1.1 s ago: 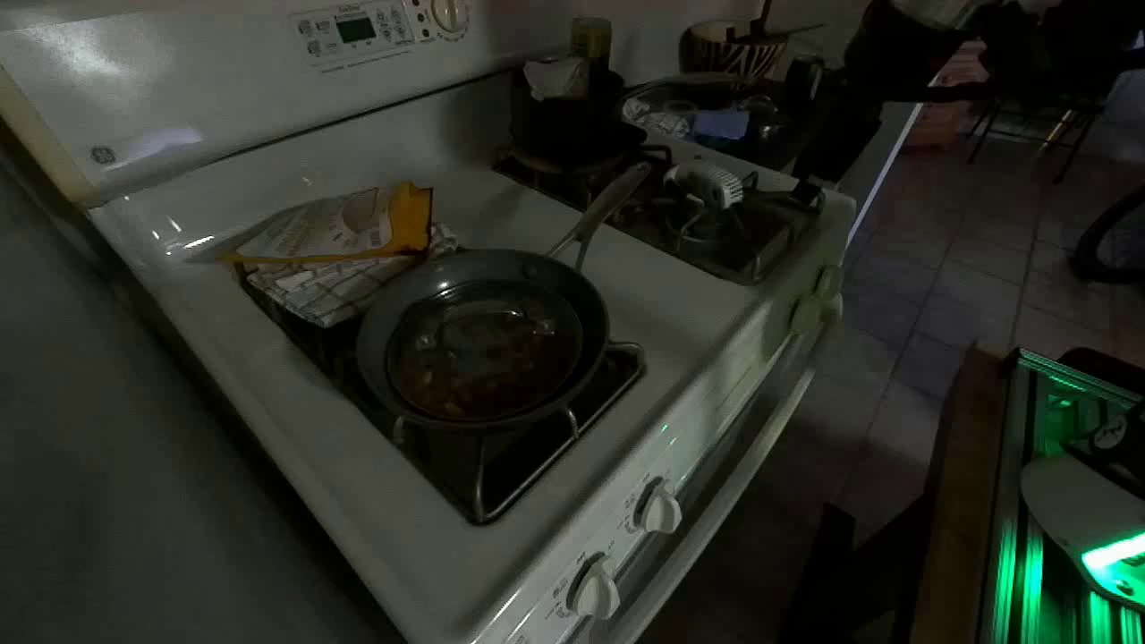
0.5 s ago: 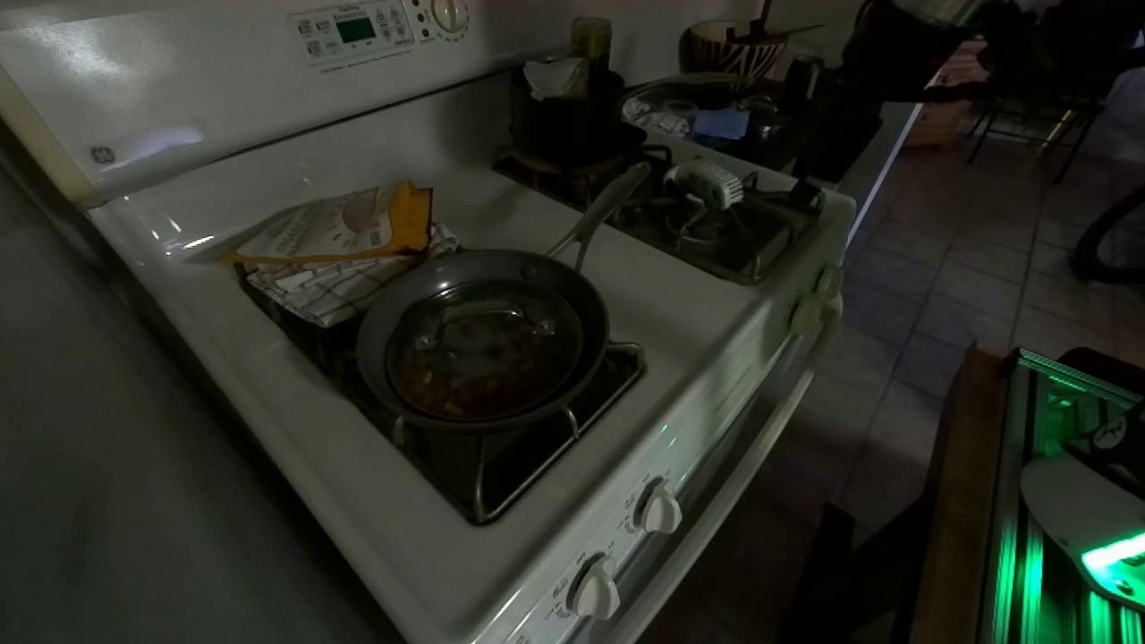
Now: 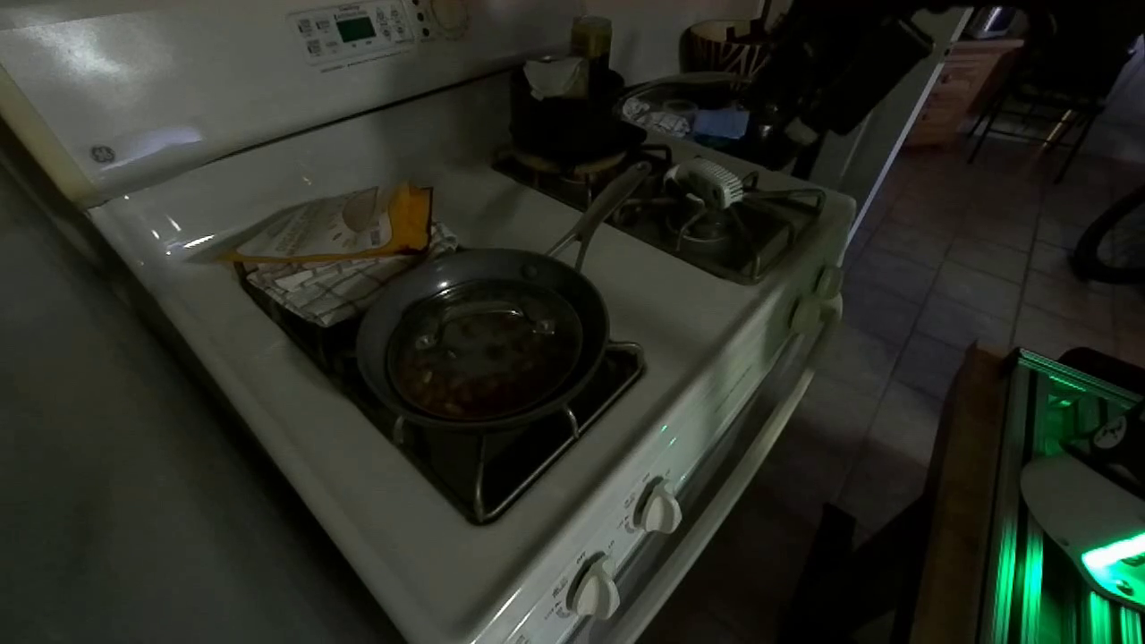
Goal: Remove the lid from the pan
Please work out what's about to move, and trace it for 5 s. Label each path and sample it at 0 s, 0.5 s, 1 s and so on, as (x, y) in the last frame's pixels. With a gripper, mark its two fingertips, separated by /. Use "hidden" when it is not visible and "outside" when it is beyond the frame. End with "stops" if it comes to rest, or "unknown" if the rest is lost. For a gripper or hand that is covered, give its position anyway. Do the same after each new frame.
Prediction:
glass lid with metal handle: (485, 347) (485, 347) (485, 347) (485, 347) (485, 347) (485, 347) (485, 347) (485, 298) (446, 200) (442, 213) (387, 210)
gripper: (741, 110)/(758, 164) (622, 127)/(640, 197) (611, 138)/(630, 208) (547, 224)/(558, 295) (524, 290)/(536, 350) (513, 310)/(517, 345) (508, 322)/(509, 336) (508, 271)/(507, 284) (478, 174)/(473, 185) (471, 186)/(465, 196) (394, 119)/(383, 126)

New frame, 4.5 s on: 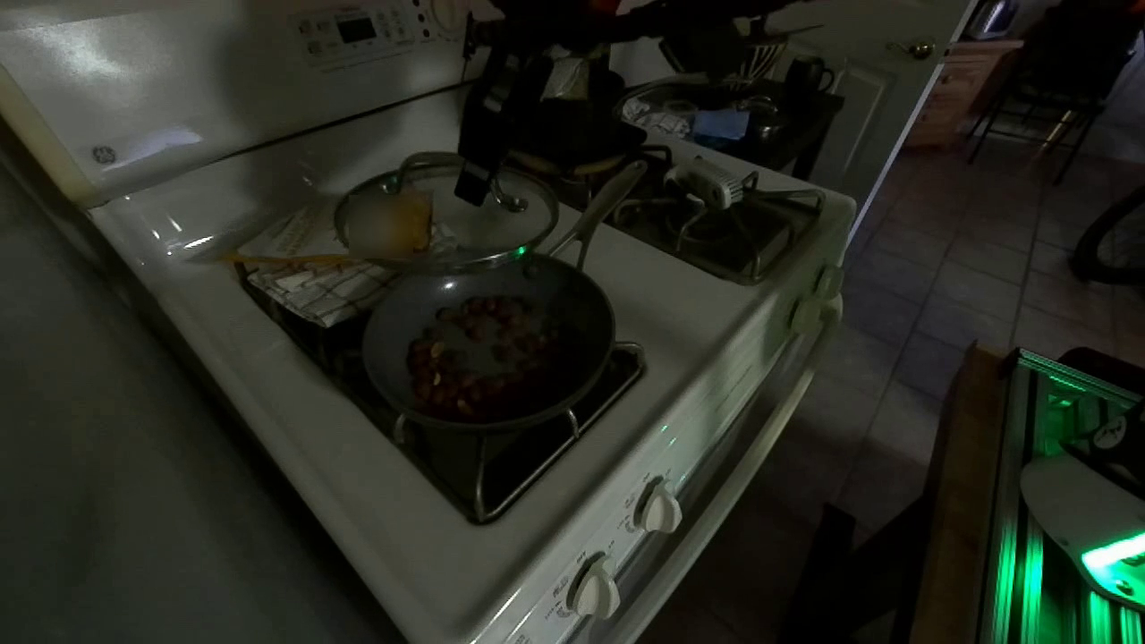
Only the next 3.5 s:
glass lid with metal handle: (446, 213) (391, 211) (337, 208) (320, 216) (329, 231) (329, 236) (318, 245) (311, 254)
gripper: (475, 189)/(470, 199) (396, 119)/(386, 127) (347, 167)/(335, 176) (345, 193)/(333, 202) (344, 217)/(333, 226) (368, 194)/(336, 219) (351, 57)/(274, 93) outside/(286, 1)

